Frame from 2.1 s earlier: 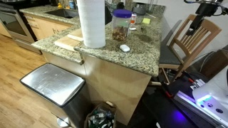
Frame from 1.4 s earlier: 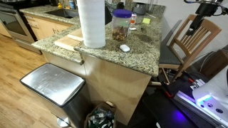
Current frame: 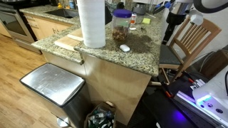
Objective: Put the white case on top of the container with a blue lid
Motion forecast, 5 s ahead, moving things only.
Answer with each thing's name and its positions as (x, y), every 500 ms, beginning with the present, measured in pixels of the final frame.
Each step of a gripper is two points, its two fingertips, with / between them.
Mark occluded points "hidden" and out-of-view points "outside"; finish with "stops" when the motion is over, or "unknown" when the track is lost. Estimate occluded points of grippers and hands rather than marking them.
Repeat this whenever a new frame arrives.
gripper: (166, 36)/(164, 44) (161, 30)/(161, 38) (163, 26)/(162, 32) (144, 40)/(139, 45) (139, 43)/(134, 49) (136, 45)/(132, 52) (132, 39)/(128, 46) (128, 38)/(125, 43) (127, 39)/(124, 44) (128, 38)/(124, 43) (130, 39)/(125, 44)

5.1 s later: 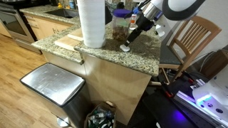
small white case: (125, 48) (125, 48) (125, 48) (125, 48) (125, 48) (125, 48) (125, 48) (125, 48) (124, 48) (126, 47) (131, 44)
gripper: (130, 40)/(126, 45) (132, 43)/(128, 48) (136, 39)/(132, 46) (137, 41)/(135, 49) (145, 49)/(146, 59) (146, 49)/(146, 59) (144, 49)/(145, 59) (136, 46)/(135, 56) (127, 47)/(123, 55) (124, 46)/(120, 51) (123, 46)/(120, 50)

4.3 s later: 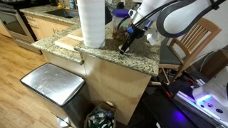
small white case: (124, 48) (129, 45) (134, 42) (139, 36) (144, 25) (139, 9) (134, 2) (130, 7) (126, 9) stops
gripper: (125, 47)/(121, 53) (123, 46)/(120, 50) (126, 46)/(123, 50) (138, 27)/(136, 32) (147, 19)/(143, 23) (137, 4)/(132, 6) outside (129, 6)/(124, 6) (125, 9)/(119, 7) (124, 7)/(119, 6) (130, 9)/(120, 9)

